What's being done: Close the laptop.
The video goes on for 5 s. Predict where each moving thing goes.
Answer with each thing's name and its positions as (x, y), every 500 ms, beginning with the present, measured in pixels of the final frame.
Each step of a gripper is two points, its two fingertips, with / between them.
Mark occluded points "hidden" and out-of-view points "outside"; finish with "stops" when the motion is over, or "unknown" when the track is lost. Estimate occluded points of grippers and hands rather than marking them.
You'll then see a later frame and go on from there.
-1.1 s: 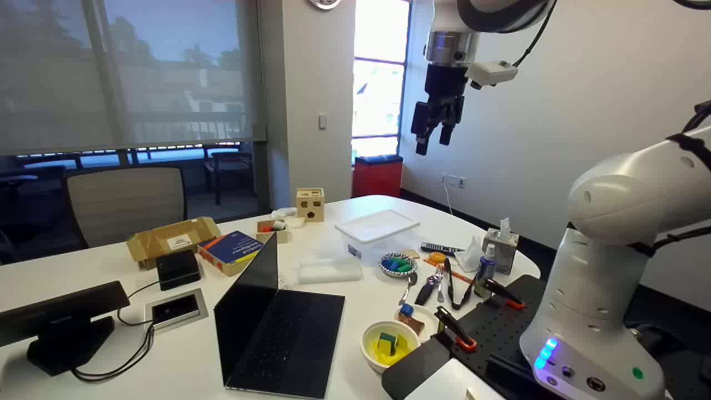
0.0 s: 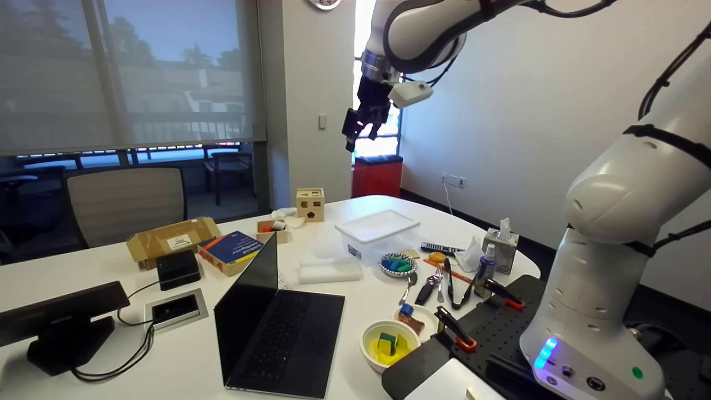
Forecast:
silver and black laptop: (276, 330) (276, 330) (276, 330) (276, 330) (276, 330) (279, 329) (287, 333) stops
gripper: (370, 139)/(351, 148) (313, 161)/(299, 176) (254, 197)/(239, 214) (246, 231)/(230, 246) (258, 248)/(240, 260) (265, 256)/(244, 266) (284, 272)/(259, 281) (310, 291)/(283, 302) (322, 301)/(295, 312) (322, 297)/(296, 308) (326, 303)/(300, 313)

